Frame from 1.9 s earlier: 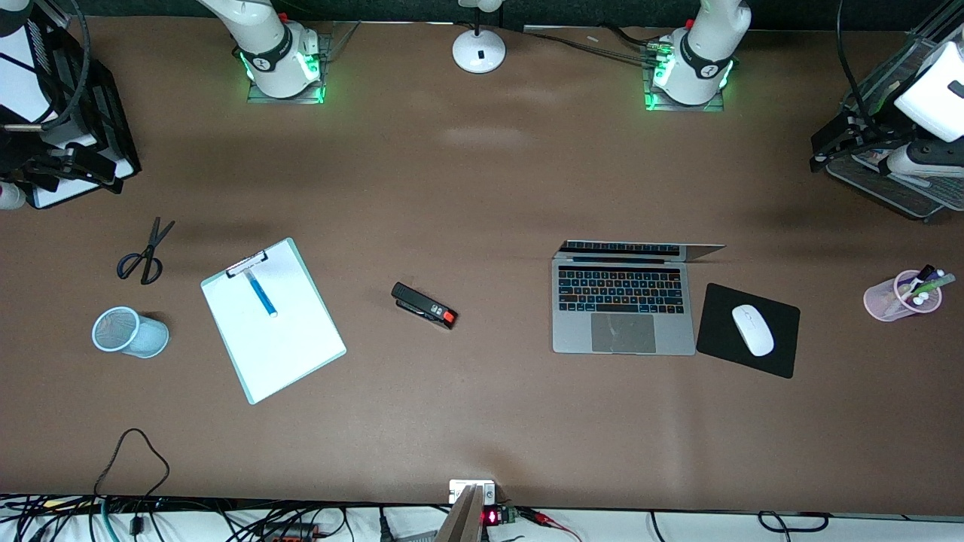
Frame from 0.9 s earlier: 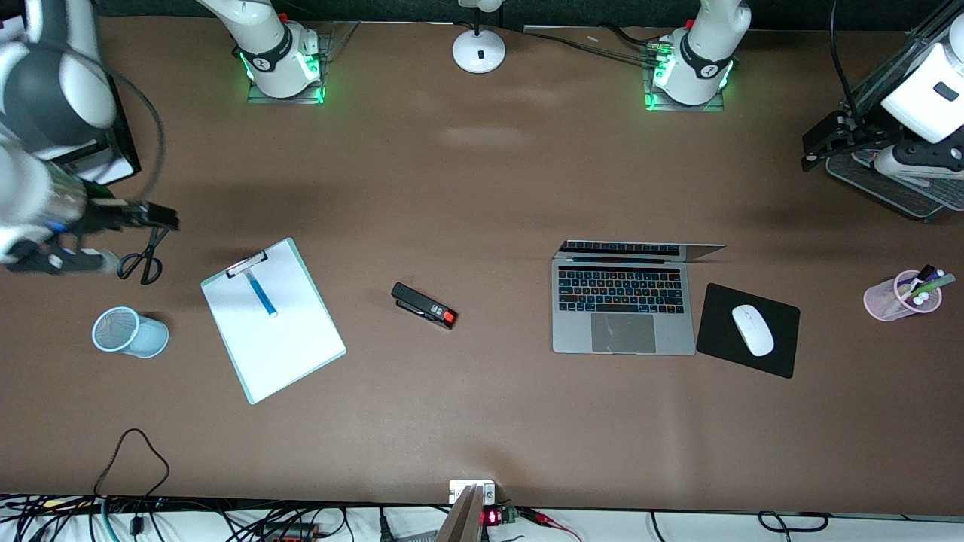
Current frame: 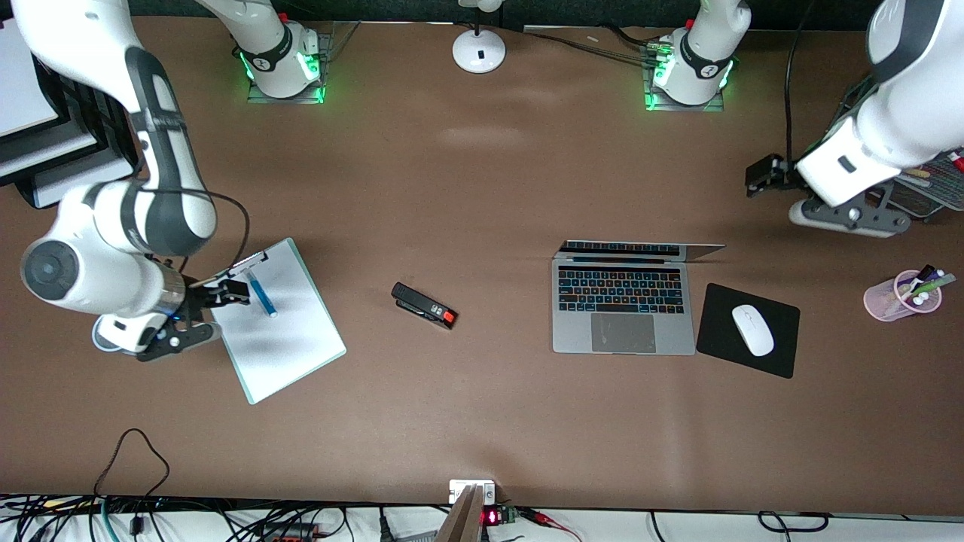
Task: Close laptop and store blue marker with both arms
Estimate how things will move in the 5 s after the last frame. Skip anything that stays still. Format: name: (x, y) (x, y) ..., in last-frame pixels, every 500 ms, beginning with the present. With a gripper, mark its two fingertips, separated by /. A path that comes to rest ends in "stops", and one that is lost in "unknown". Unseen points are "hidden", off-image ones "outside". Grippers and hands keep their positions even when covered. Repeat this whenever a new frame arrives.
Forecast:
robot's left gripper: (750, 192)/(807, 200) (729, 212)/(780, 221) (702, 210)/(751, 216) (670, 199)/(719, 200) (649, 218)/(695, 216) (628, 243)/(673, 240) (618, 272)/(662, 270) (615, 303)/(657, 299) (604, 322)/(643, 318) (599, 326)/(638, 323) (637, 340)/(681, 337)
robot's right gripper: (201, 316)/(244, 301) (227, 325)/(264, 307) (239, 333)/(274, 314) (248, 329)/(276, 313) (253, 321)/(279, 305) (255, 319)/(275, 306) (251, 324)/(274, 309) (248, 324)/(270, 310) (252, 316)/(273, 302) stops

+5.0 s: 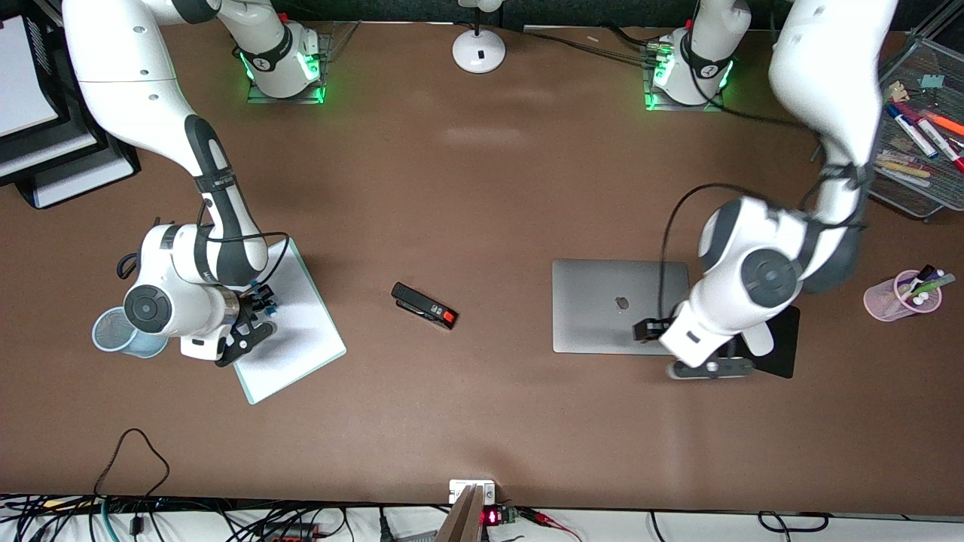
blue marker: (261, 294) (261, 294) (261, 294) (260, 294) (256, 298) (213, 301) (158, 319) (105, 353) (104, 361) (116, 345) (119, 327)
robot's left gripper: (644, 340)/(690, 337) (746, 319)/(804, 310) (802, 292)/(867, 286) (820, 246)/(890, 240) (812, 217)/(879, 214) (799, 188)/(864, 187) (803, 187)/(868, 189) (811, 185)/(877, 190) (810, 180)/(876, 186) stops
robot's right gripper: (254, 316)/(271, 304) (256, 316)/(270, 306) (260, 313)/(267, 308) (261, 313)/(267, 309) (257, 320)/(263, 316) (214, 320)/(221, 316) (170, 324)/(178, 318) (108, 362)/(116, 355) (115, 372)/(122, 364) (133, 357)/(137, 349) (136, 336)/(139, 328)

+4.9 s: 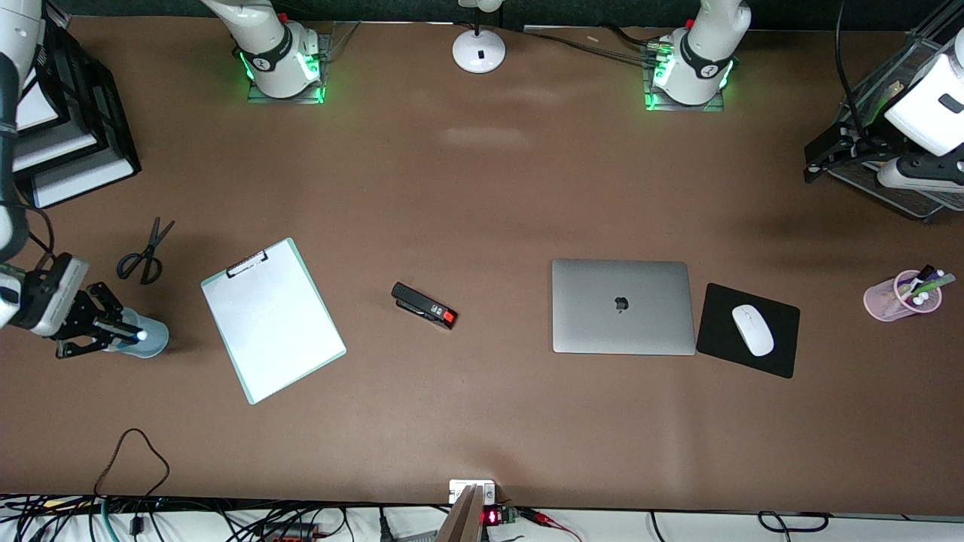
robot's right gripper: (136, 342)/(139, 334) (132, 316)/(135, 308) (125, 310)/(127, 302) (126, 309)/(128, 301) (132, 311)/(134, 304) (117, 328)/(127, 305) (83, 337)/(108, 292) (87, 314)/(120, 272) (102, 283)/(145, 258) (106, 242)/(159, 232) (49, 222)/(105, 220)

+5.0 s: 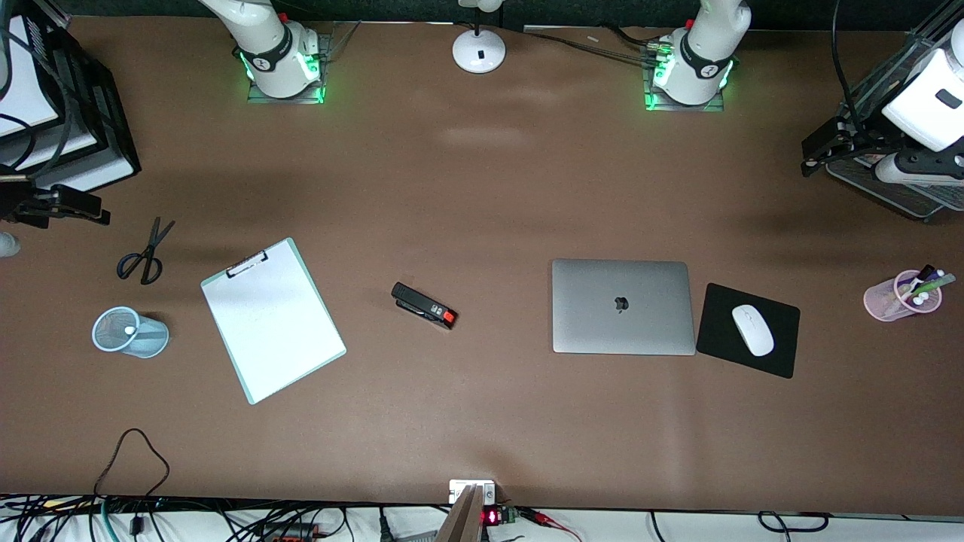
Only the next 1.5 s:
robot's right gripper: (50, 223)/(106, 220) (49, 214)/(105, 217) (51, 199)/(107, 201) unknown

